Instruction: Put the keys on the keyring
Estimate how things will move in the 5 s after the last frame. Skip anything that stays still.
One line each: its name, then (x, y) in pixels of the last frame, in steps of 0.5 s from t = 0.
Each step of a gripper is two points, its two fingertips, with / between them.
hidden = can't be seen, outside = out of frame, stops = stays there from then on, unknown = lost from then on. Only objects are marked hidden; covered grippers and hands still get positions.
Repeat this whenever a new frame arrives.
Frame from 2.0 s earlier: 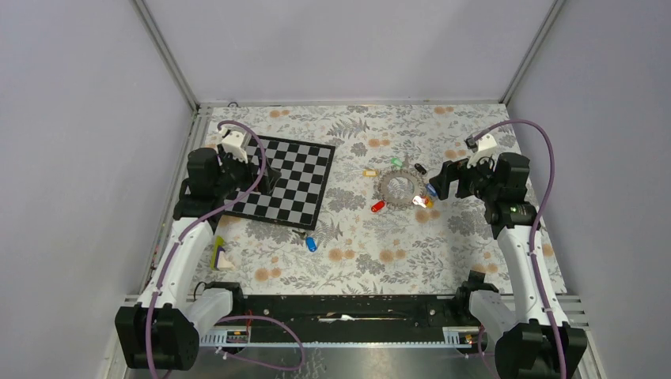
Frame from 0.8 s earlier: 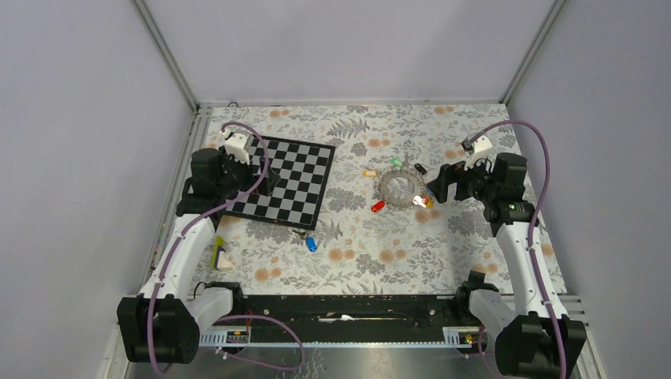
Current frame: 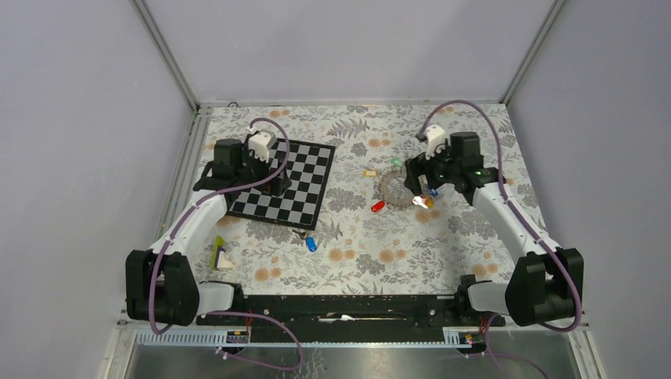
large metal keyring with coloured tags: (401, 187) (401, 187) (401, 187) (401, 187) (401, 188) (401, 188) (404, 194) (414, 204) stops
robot's left gripper: (267, 172)/(291, 183) (287, 175)/(308, 188) stops
robot's right gripper: (407, 183)/(429, 169) (382, 188)/(400, 174) (371, 191)/(379, 183) (372, 186)/(378, 179) (374, 182)/(377, 177) (375, 184)/(377, 182) (381, 189)/(381, 189) (396, 209)/(397, 207) (398, 209)/(403, 202) (400, 219)/(405, 210) (401, 220)/(406, 212)

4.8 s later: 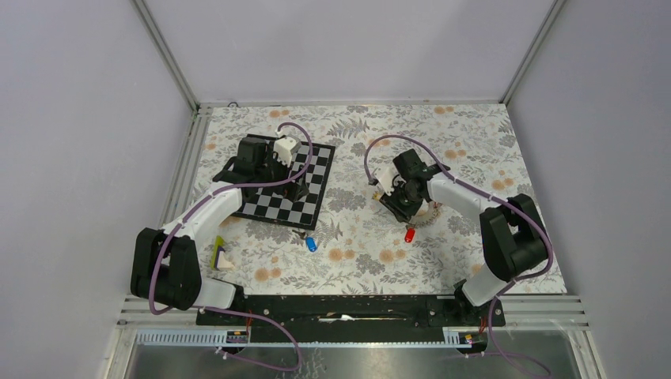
large metal keyring with coloured tags: (416, 206) (416, 206) (416, 206) (416, 206) (416, 205) (401, 196) (384, 187) (377, 183) (389, 195) (383, 200) (369, 204)
robot's left gripper: (287, 178)/(308, 191) (287, 178)/(308, 191) (287, 178)/(308, 191) (287, 178)/(308, 191) (287, 178)/(308, 191) (290, 178)/(310, 192) (321, 139)/(333, 157) (368, 166)/(373, 182) (381, 186)/(381, 186) (373, 175)/(379, 186) (370, 172)/(372, 178)
robot's right gripper: (399, 220)/(404, 212) (408, 219)/(412, 213) (409, 221)/(414, 215) (412, 224)/(414, 221) (413, 221)/(413, 221) (413, 193)/(413, 193) (401, 175)/(401, 175) (391, 164)/(391, 164) (390, 163)/(390, 163) (386, 172)/(386, 172) (376, 181)/(376, 181)

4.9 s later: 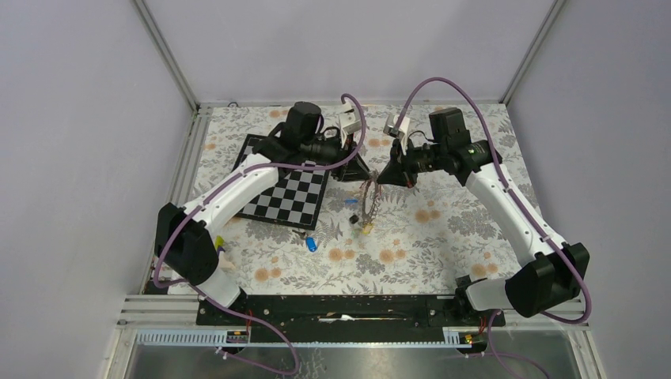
large metal keyring with coloured tags: (368, 203) (378, 207) (382, 210) (381, 213) (370, 212) stops
robot's left gripper: (369, 170)/(371, 177) (372, 181)/(372, 186) (376, 187)/(376, 189) stops

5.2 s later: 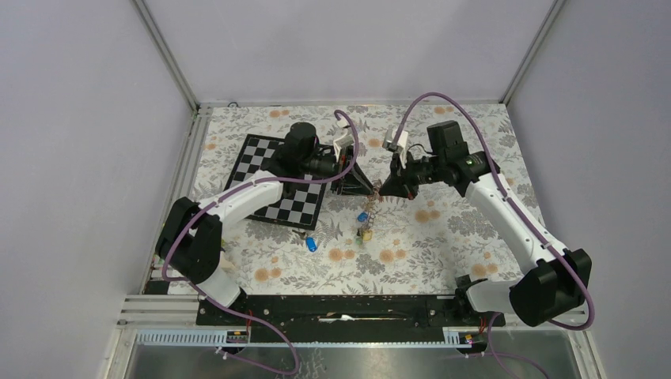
large metal keyring with coloured tags: (369, 215) (369, 217) (373, 218) (373, 219) (363, 224) (358, 227) (364, 226) (365, 218) (371, 217) (368, 217) (376, 212)
robot's left gripper: (374, 188)/(373, 192) (370, 185)/(369, 196) (374, 189)/(374, 196) (375, 193)/(375, 194) (365, 204)/(365, 204) (359, 212)/(359, 212) (369, 204)/(369, 204) (366, 192)/(366, 192) stops
robot's right gripper: (379, 192)/(379, 192) (380, 196)/(380, 196) (378, 198)/(378, 198) (378, 198)/(378, 198) (378, 200)/(380, 193) (377, 207)/(379, 198) (376, 208)/(378, 199) (376, 201)/(378, 193) (372, 195)/(373, 189) stops

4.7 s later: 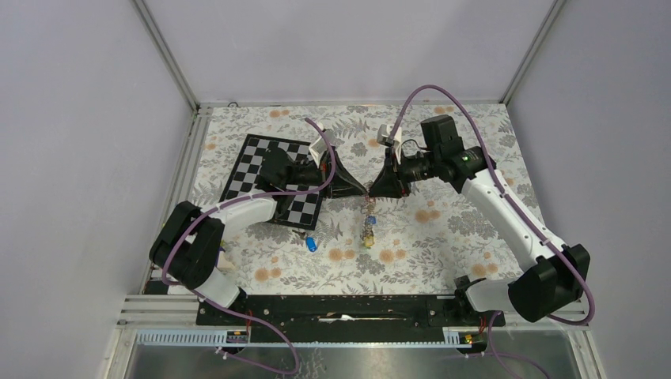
large metal keyring with coloured tags: (369, 218) (381, 208) (391, 208) (394, 215) (384, 215) (379, 220) stops
robot's left gripper: (367, 191)/(367, 192) (365, 180)/(363, 195) (360, 174)/(361, 190) (360, 178)/(361, 193) (374, 185)/(373, 194) (377, 197)/(375, 203) (378, 201)/(378, 202) stops
robot's right gripper: (369, 194)/(369, 191) (380, 187)/(380, 187) (392, 194)/(392, 194) (397, 193)/(397, 193) (384, 199)/(384, 199) (378, 199)/(378, 199) (379, 199)/(379, 199) (384, 193)/(386, 186) stops

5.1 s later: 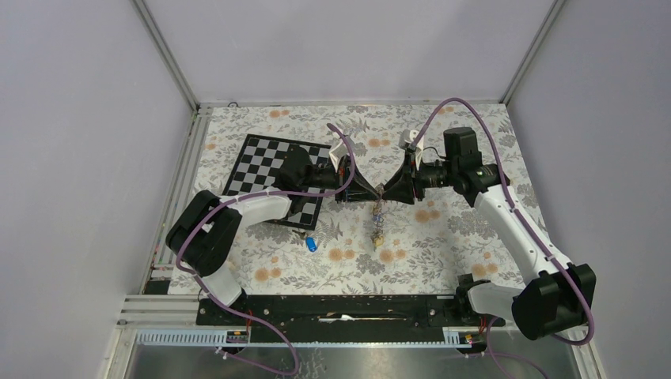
large metal keyring with coloured tags: (377, 218) (376, 218) (375, 220) (378, 219) (381, 218) (384, 222) (385, 227) stops
robot's left gripper: (380, 197)/(380, 197) (380, 196)/(380, 196) (380, 196)/(380, 196) (380, 195)/(380, 196) (364, 173)/(365, 195) (328, 157)/(339, 181) (307, 190)/(317, 216) (295, 234)/(302, 255) (295, 232)/(301, 254) (304, 221)/(311, 242) (310, 228)/(314, 236)
robot's right gripper: (382, 196)/(383, 188) (381, 196)/(382, 190) (380, 196)/(381, 192) (380, 194)/(380, 194) (385, 197)/(385, 197) (390, 195)/(390, 195) (393, 201)/(393, 201) (395, 207)/(395, 207) stops

